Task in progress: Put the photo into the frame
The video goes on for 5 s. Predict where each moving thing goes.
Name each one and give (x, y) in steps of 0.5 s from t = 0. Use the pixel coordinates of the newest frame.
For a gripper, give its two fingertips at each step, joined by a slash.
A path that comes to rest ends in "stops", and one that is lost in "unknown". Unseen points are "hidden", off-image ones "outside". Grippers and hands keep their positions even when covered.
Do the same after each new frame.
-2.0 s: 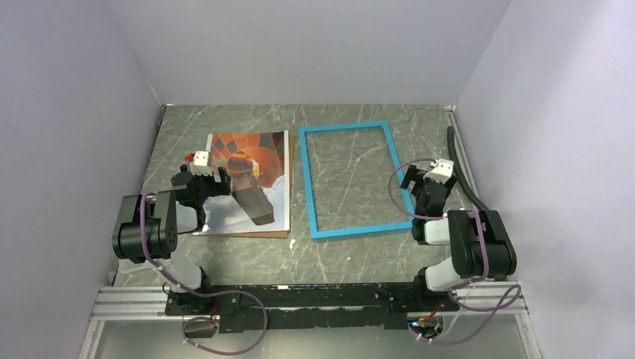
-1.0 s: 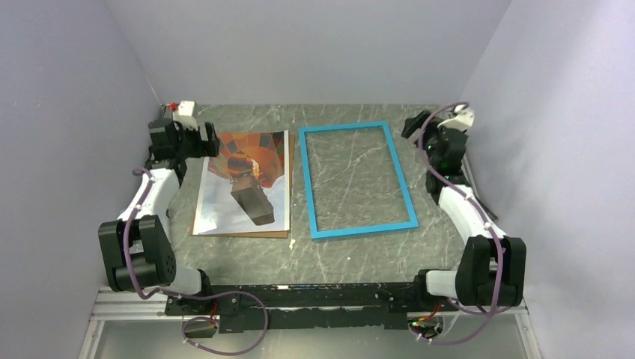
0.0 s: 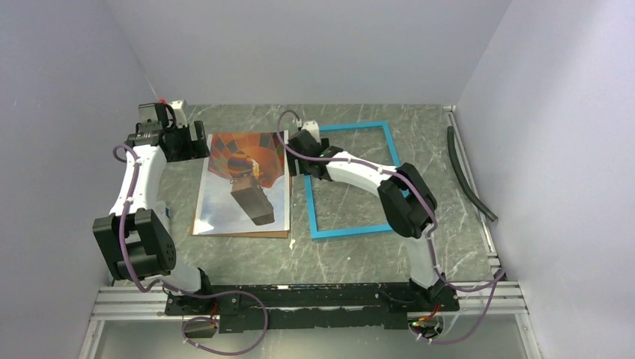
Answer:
blue wooden picture frame: (353, 178) (353, 178) (352, 178) (342, 172) (321, 158) (309, 155) (306, 153) (316, 151) (330, 152) (338, 160) (343, 172)
robot's left gripper: (183, 157)/(209, 153) (185, 166)/(210, 161) (186, 169)/(212, 165) (201, 173)/(226, 172) (216, 162)/(241, 163) (229, 148)/(254, 151) (255, 136)/(278, 142) (280, 113)/(302, 122) (300, 109)/(321, 119) (269, 145)/(289, 157) (265, 164)/(281, 176)
robot's right gripper: (297, 167)/(321, 164) (302, 179)/(318, 176) (305, 181)/(310, 180) (293, 162)/(298, 163) (283, 131)/(288, 133) (276, 120)/(279, 124) (297, 110)/(300, 122) (319, 109)/(329, 129) (330, 120)/(345, 135) (359, 138)/(376, 146) (382, 163)/(399, 169)

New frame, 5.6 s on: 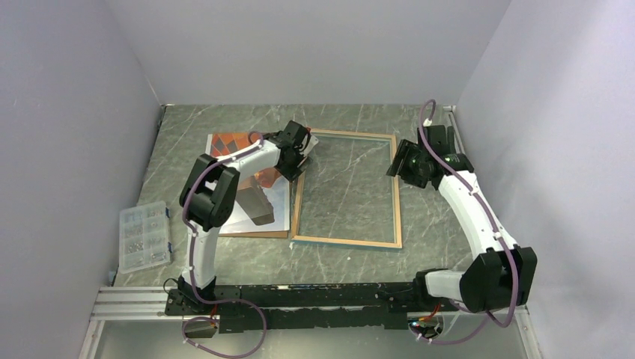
robot's left gripper: (276, 165)/(290, 178) (284, 168)/(298, 181) (294, 161)/(308, 175) (221, 131)/(245, 139) (166, 169)/(184, 169) (178, 184)/(194, 184) (186, 185)/(198, 185) (194, 186)/(201, 187) stops
robot's right gripper: (389, 173)/(406, 180) (388, 188)/(408, 198) (390, 185)/(408, 195) (304, 165)/(327, 168) (266, 186)/(285, 186) (272, 186)/(291, 187) (276, 189)/(292, 191) (280, 197)/(295, 200) (279, 196)/(293, 198) (266, 179)/(278, 184) (271, 176)/(281, 182)

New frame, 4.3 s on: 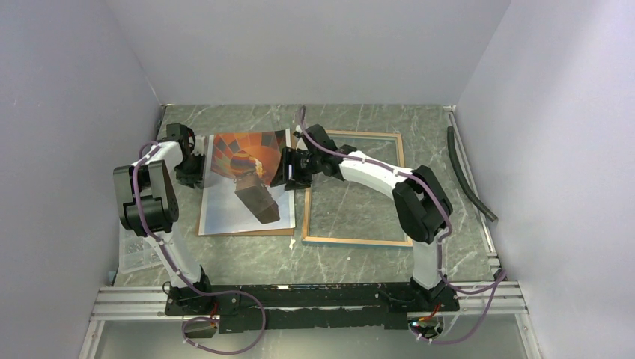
clear plastic sheet: (242, 179) (241, 179) (243, 178) (247, 176) (304, 182) (312, 183) (314, 183) (313, 182) (312, 181) (313, 179) (322, 177)
robot's left gripper: (195, 187)/(201, 187) (196, 188)/(202, 188) (199, 190)/(204, 191) (190, 174)/(207, 174) (218, 165)/(237, 170) (255, 175)/(269, 183) stops
robot's right gripper: (271, 186)/(284, 189) (268, 177)/(279, 183) (275, 177)/(278, 179) (284, 169)/(284, 169) (345, 187)/(345, 187) (357, 212)/(362, 215) (360, 197)/(379, 209) (351, 182)/(367, 193) (346, 182)/(355, 191) (348, 181)/(348, 181) (353, 173)/(353, 173)

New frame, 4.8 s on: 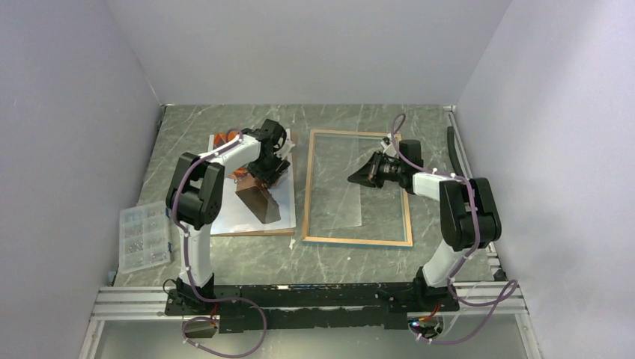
blue wooden picture frame: (357, 186) (357, 186) (357, 186) (357, 186) (357, 186) (356, 186) (352, 186) (347, 187) stops
hot air balloon photo: (249, 181) (249, 181) (249, 181) (248, 181) (242, 181) (234, 181) stops
brown backing board: (249, 183) (249, 183) (249, 183) (248, 183) (242, 183) (235, 182) stops
clear plastic sheet: (315, 177) (337, 179) (352, 181) (353, 183) (353, 184) (353, 183) (350, 184) (346, 178) (341, 170) (333, 173) (335, 179)
robot's left gripper: (256, 177)/(269, 187) (262, 163)/(278, 174) (297, 165)/(309, 176) (285, 166)/(297, 176) (269, 161)/(282, 172) (298, 163)/(313, 173) (300, 173)/(308, 179) (297, 172)/(304, 177) (272, 148)/(286, 153) (249, 165)/(261, 168) (259, 166)/(270, 170)
robot's right gripper: (349, 178)/(349, 178) (381, 166)/(381, 166) (391, 177)/(391, 177) (391, 179)/(391, 179) (387, 185)/(388, 185) (391, 179)/(391, 179) (390, 183)/(390, 183) (382, 185)/(382, 185) (374, 165)/(374, 165) (362, 160)/(362, 160) (369, 182)/(369, 182)

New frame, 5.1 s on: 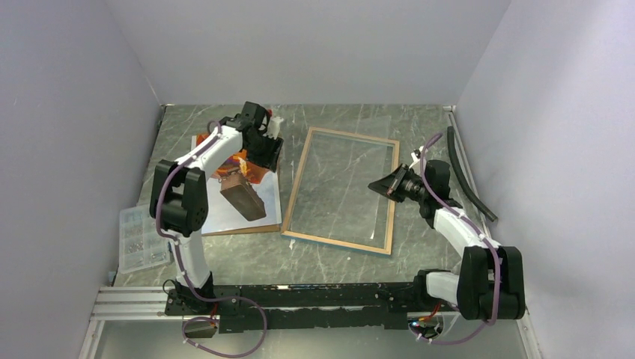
robot's left gripper: (265, 167)/(275, 171) (278, 171)/(288, 176) (281, 172)/(290, 177) (282, 172)/(291, 177) (283, 173)/(291, 178) (283, 173)/(292, 178) (285, 175)/(291, 180) (286, 179)/(291, 182) stops
robot's right gripper: (370, 185)/(371, 185) (375, 189)/(375, 189) (374, 192)/(374, 192) (374, 196)/(374, 197) (375, 197)/(375, 197) (377, 197)/(377, 197) (377, 197)/(377, 197) (378, 192)/(378, 192) (378, 187)/(378, 187) (378, 182)/(378, 182) (376, 179)/(376, 179)

